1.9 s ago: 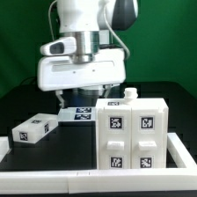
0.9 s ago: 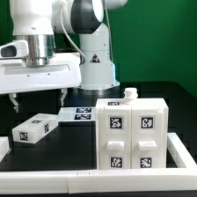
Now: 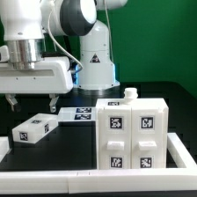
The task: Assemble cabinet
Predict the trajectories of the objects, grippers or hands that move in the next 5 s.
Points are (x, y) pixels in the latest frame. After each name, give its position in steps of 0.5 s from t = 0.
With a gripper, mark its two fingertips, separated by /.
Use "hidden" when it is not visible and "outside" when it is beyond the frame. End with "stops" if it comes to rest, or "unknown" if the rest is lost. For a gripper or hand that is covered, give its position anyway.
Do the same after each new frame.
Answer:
white rectangular cabinet top: (35, 128) (35, 128) (35, 128) (37, 128) (42, 128) (61, 114) (88, 91) (99, 82) (105, 77) (113, 75) (122, 77)
gripper: (18, 111)/(48, 112) (21, 115)/(47, 117) (19, 121)/(45, 124) (22, 128)/(48, 131) (32, 129)/(51, 131) (47, 117)/(68, 118) (74, 89)/(97, 88) (89, 84)/(115, 82) (90, 83)/(116, 81) (101, 71)/(130, 68) (101, 76)/(131, 73)

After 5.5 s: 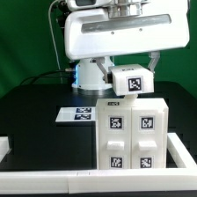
white rectangular cabinet top: (131, 80) (133, 81) (135, 84) (136, 89) (136, 91) (135, 91) (136, 91) (136, 91) (142, 91) (147, 91) (151, 91)
white two-door cabinet body: (132, 137) (134, 138) (135, 138) (135, 138) (134, 138) (134, 138) (135, 138) (139, 137) (144, 137) (147, 137) (150, 137)
gripper: (113, 83)/(144, 79) (114, 85)/(145, 81) (116, 87)/(148, 83) (121, 91)/(152, 87) (117, 97)/(148, 93) (117, 97)/(148, 93) (118, 97)/(149, 93) (122, 96)/(152, 95) (133, 95)/(156, 96) (141, 94)/(154, 97) (149, 92)/(150, 99)

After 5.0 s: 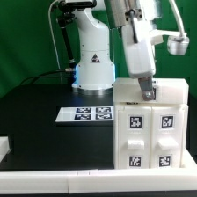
gripper: (149, 92)/(150, 99) (152, 92)/(148, 100) (154, 78)/(149, 83) (154, 77)/(159, 78) (148, 76)/(182, 72) (140, 80)/(189, 71) (140, 82)/(183, 73) (143, 84)/(175, 74) (144, 92)/(163, 81) (137, 98)/(155, 89) (138, 97)/(153, 89)

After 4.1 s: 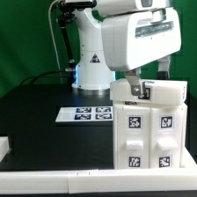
gripper: (142, 94)/(162, 83) (138, 98)/(154, 89) (138, 97)/(154, 89) (133, 97)/(159, 90) (133, 95)/(165, 91) (133, 95)/(165, 92) (137, 92)/(164, 92) (143, 92)/(160, 94) (150, 91)/(152, 97) (153, 88)/(153, 95) (155, 76)/(158, 79)

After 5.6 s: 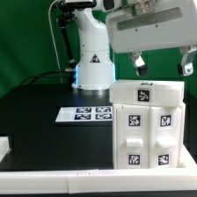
white rectangular cabinet top: (147, 93) (147, 93) (147, 93) (147, 93) (147, 93) (147, 93) (148, 93) (150, 94) (151, 94) (151, 94) (146, 93)
gripper: (147, 76)/(181, 75) (142, 78)/(187, 74) (136, 82)/(180, 73) (139, 83)/(171, 73) (146, 88)/(158, 77) (144, 97)/(154, 84) (142, 97)/(151, 87) (137, 96)/(156, 88) (134, 94)/(162, 89) (133, 93)/(164, 90) (133, 92)/(164, 91)

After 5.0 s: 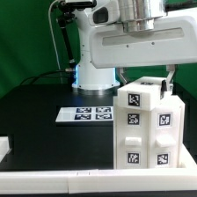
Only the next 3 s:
white rectangular cabinet top: (146, 93) (146, 93) (148, 93) (150, 92) (147, 92) (143, 93) (143, 93)
white two-door cabinet body: (148, 135) (148, 135) (149, 135) (148, 135) (146, 135) (143, 135) (143, 135)
gripper: (133, 92)/(164, 91) (136, 91)/(162, 92) (142, 90)/(158, 93) (147, 89)/(154, 94) (150, 88)/(148, 94) (150, 88)/(147, 94) (153, 77)/(151, 82)

